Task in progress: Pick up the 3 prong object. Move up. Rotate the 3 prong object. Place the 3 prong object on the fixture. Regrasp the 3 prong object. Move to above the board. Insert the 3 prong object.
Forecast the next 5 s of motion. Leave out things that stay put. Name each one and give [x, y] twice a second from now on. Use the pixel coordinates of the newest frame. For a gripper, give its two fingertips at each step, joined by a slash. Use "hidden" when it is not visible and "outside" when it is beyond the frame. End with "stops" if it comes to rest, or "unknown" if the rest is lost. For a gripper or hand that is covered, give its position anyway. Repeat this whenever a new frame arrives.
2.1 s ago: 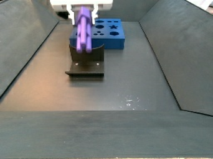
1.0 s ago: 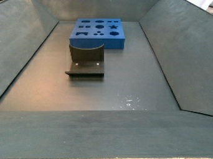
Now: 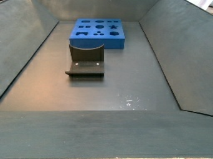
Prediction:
purple three-prong object: hidden hidden hidden [112, 0] [105, 2] [103, 6] [100, 10] [100, 12] [99, 14] stops
gripper: outside outside outside outside outside outside outside/[104, 0] [97, 4]/[102, 6] [98, 5]/[103, 6] [100, 5]/[105, 7] [99, 4]/[105, 5]

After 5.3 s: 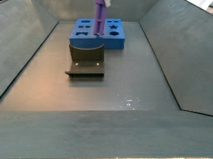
purple three-prong object: [100, 14] [97, 12] [94, 9] [90, 6] [96, 9] [99, 11] [101, 13] [102, 14] stops
gripper: [99, 4]/[105, 5] outside/[102, 1] outside outside outside outside/[106, 2] [102, 3]/[106, 5] [103, 4]/[107, 6] stops

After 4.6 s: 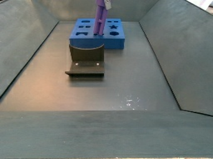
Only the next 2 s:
purple three-prong object: [101, 15] [101, 15] [103, 17] [101, 20] [96, 25]
blue board with shaped holes: [97, 33] [97, 33] [97, 33] [97, 34] [94, 37]
gripper: [102, 5]/[106, 7] [102, 5]/[106, 7] [104, 7]/[108, 10] [100, 10]/[104, 13] [95, 16]/[99, 19]

